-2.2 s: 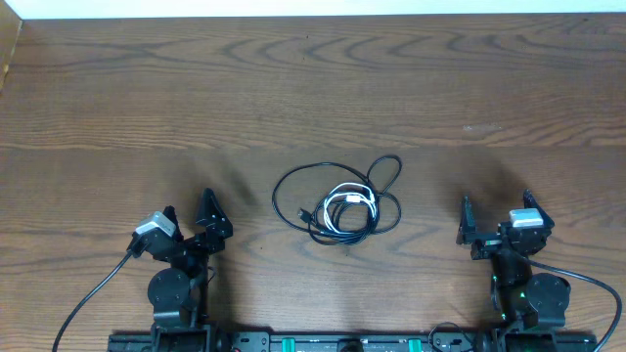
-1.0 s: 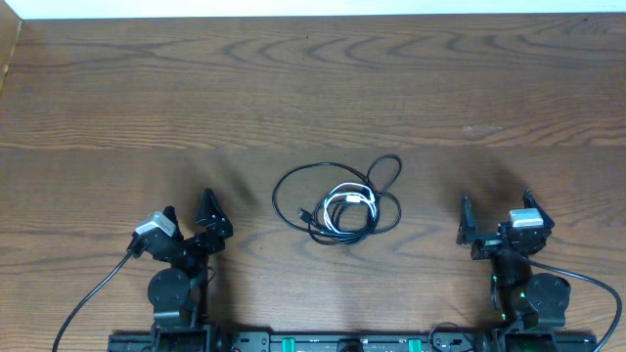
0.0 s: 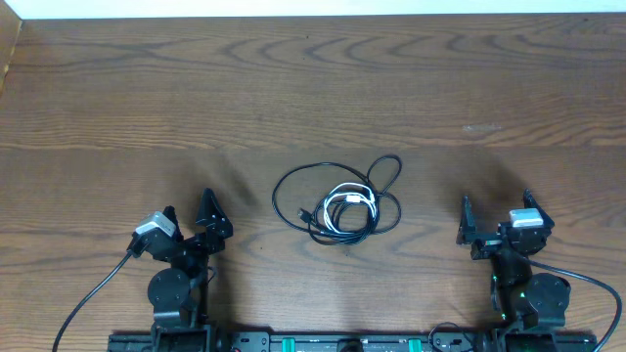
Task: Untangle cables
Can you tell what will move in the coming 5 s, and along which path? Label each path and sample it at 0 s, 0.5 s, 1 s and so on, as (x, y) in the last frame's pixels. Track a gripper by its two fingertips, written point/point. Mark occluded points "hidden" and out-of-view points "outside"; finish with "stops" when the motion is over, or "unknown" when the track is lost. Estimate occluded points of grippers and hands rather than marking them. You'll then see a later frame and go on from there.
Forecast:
robot's left gripper: (172, 207)/(208, 191) (172, 207)/(208, 191) (172, 207)/(208, 191) (171, 206)/(208, 191) (179, 201)/(217, 191) (167, 189)/(212, 179) (184, 171)/(232, 161) (237, 200)/(280, 185) (284, 232)/(312, 205) (307, 243)/(325, 214) (316, 251)/(326, 226)

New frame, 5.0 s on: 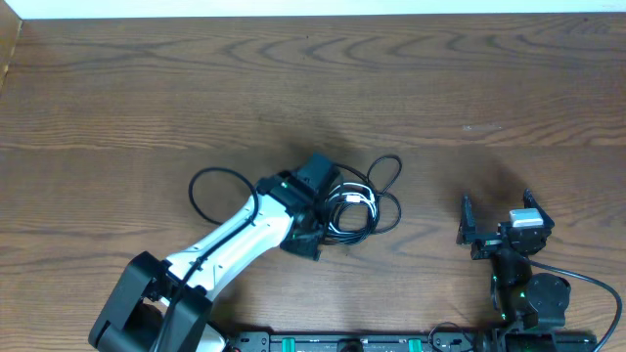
black cable: (344, 202) (347, 202) (350, 202) (353, 200) (354, 189) (358, 181) (371, 179) (383, 177) (394, 177) (404, 178) (382, 187)
white cable: (349, 205) (352, 206) (355, 206) (357, 204) (359, 190) (364, 178) (379, 176) (394, 174) (405, 175) (414, 177) (391, 191)
robot's left gripper: (316, 251)/(326, 226) (322, 251)/(331, 223) (328, 246)/(335, 228) (325, 240)/(326, 238) (323, 213)/(325, 211) (338, 185)/(339, 183) (361, 161)/(362, 159) (380, 162)/(380, 161) (398, 180)/(400, 179) (405, 188)/(406, 188) (363, 147)/(364, 146)
robot's right gripper: (465, 199)/(521, 194) (465, 199)/(521, 194) (465, 199)/(521, 194) (465, 199)/(521, 194) (458, 200)/(507, 195) (449, 204)/(450, 209) (435, 210)/(426, 225) (418, 212)/(410, 233) (421, 211)/(415, 222) (424, 213)/(424, 213) (438, 215)/(438, 215)

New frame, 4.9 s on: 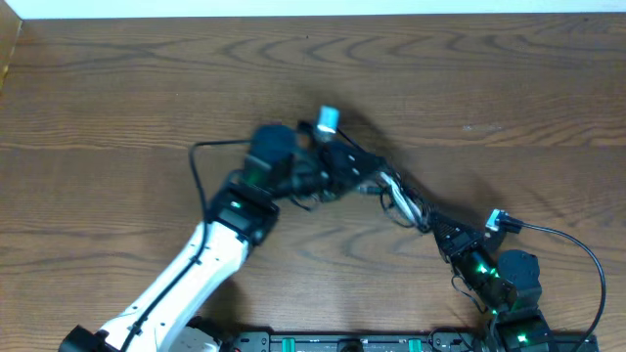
black cable: (390, 191) (350, 173) (356, 178) (373, 188) (394, 191) (409, 196) (409, 206) (405, 211) (397, 215) (389, 229) (392, 241)
white cable: (401, 196) (353, 172) (359, 177) (380, 189) (398, 189) (410, 190) (412, 201) (406, 204) (396, 207) (393, 224) (397, 237)
robot's left gripper: (380, 158)/(380, 157) (331, 138)/(332, 137) (354, 154)/(355, 153) (382, 169)/(383, 168) (409, 173)/(410, 172) (429, 200)/(430, 198) (394, 166)/(395, 165) (330, 175)/(353, 152) (323, 174)/(353, 168) (318, 167)/(351, 169) (311, 183)/(346, 182)
robot's right gripper: (434, 215)/(434, 215) (440, 214)/(441, 215) (417, 210)/(415, 225) (413, 214)/(408, 230) (418, 211)/(413, 226) (429, 217)/(429, 217) (437, 216)/(437, 216) (431, 206)/(431, 206) (415, 212)/(415, 212) (406, 219)/(420, 215) (422, 215)/(429, 222)

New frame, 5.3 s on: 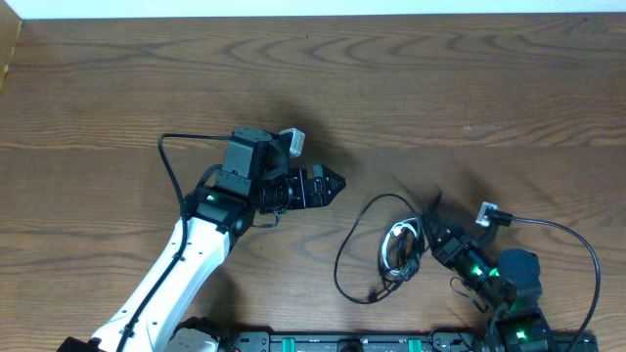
black cable: (394, 248) (390, 228) (386, 208) (394, 202) (409, 206) (421, 206) (430, 203) (415, 204) (394, 206) (374, 207) (375, 215)
white cable: (400, 244) (397, 221) (394, 197) (403, 193) (419, 201) (431, 204) (441, 203) (427, 204) (407, 205) (387, 206) (380, 215)
robot's left gripper: (309, 184)/(344, 182) (309, 184)/(344, 182) (309, 186)/(344, 181) (305, 192)/(340, 187) (304, 189)/(339, 183) (304, 189)/(339, 183) (304, 189)/(339, 183) (304, 189)/(339, 183) (304, 189)/(339, 183) (271, 193)/(309, 180) (246, 187)/(275, 163)
robot's right gripper: (423, 216)/(423, 216) (430, 188)/(430, 188) (400, 123)/(400, 124) (386, 155)/(413, 174) (437, 207)/(482, 230) (446, 214)/(487, 230) (450, 218)/(479, 224) (414, 197)/(446, 209) (418, 175)/(438, 193) (365, 208)/(365, 208) (347, 202)/(379, 200)

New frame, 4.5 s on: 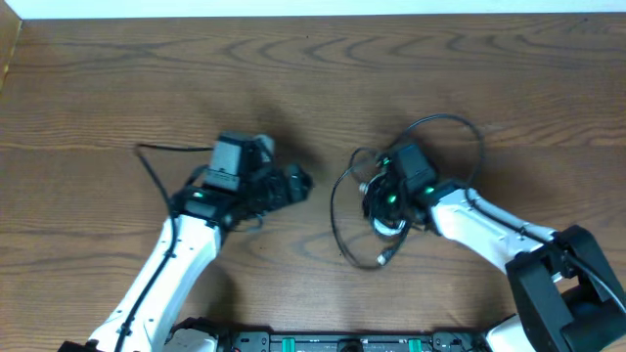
black cable: (374, 207) (375, 215) (376, 217) (376, 217) (371, 217) (367, 213) (371, 199) (363, 205) (355, 200) (358, 207) (352, 204)
white cable: (387, 206) (380, 215) (379, 215) (379, 214) (372, 213) (366, 208) (372, 195) (365, 205) (355, 199) (362, 207) (353, 202)
robot's left gripper: (271, 193)/(309, 180) (246, 187)/(275, 163) (307, 199)/(338, 188) (332, 202)/(368, 202) (348, 214)/(371, 216) (350, 211)/(352, 211) (355, 195)/(357, 196) (346, 198)/(347, 198) (339, 195)/(341, 195) (347, 201)/(348, 201) (338, 200)/(340, 200)
robot's right gripper: (365, 208)/(365, 208) (347, 202)/(379, 200) (430, 170)/(476, 182) (438, 187)/(485, 203) (435, 191)/(482, 206) (414, 208)/(458, 218) (393, 206)/(421, 199) (385, 220)/(412, 211) (379, 211)/(402, 200) (379, 206)/(397, 196) (379, 207)/(379, 207)

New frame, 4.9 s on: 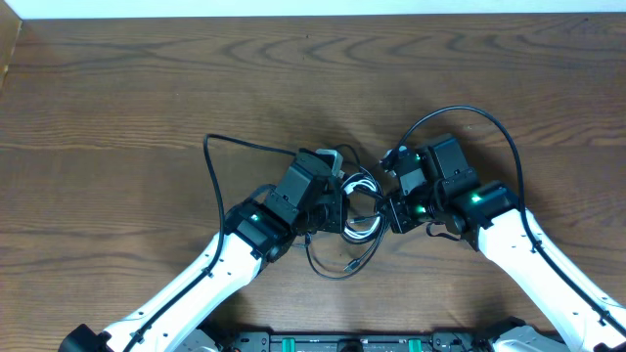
black cable: (356, 207) (334, 189) (331, 186) (339, 194) (348, 201) (348, 191) (347, 178) (362, 186) (377, 195) (381, 203) (367, 204)
white cable: (360, 207) (324, 181) (319, 174) (334, 179) (348, 184) (342, 170) (331, 152) (356, 174) (372, 185) (376, 210) (360, 211)
robot's left gripper: (345, 201)/(347, 201) (292, 178)/(294, 177) (304, 177)/(306, 176) (340, 178)/(341, 178) (343, 182)/(345, 182) (292, 175)/(294, 174) (317, 146)/(320, 145) (353, 176)/(355, 177) (371, 185)/(373, 186) (358, 172)/(364, 177) (308, 190)/(328, 185)
robot's right gripper: (381, 206)/(381, 206) (384, 213)/(384, 213) (392, 215)/(429, 205) (379, 202)/(408, 196) (383, 200)/(383, 200) (384, 213)/(384, 213) (390, 212)/(424, 205) (391, 201)/(431, 198) (390, 201)/(428, 201) (421, 211)/(466, 217) (407, 204)/(452, 212)

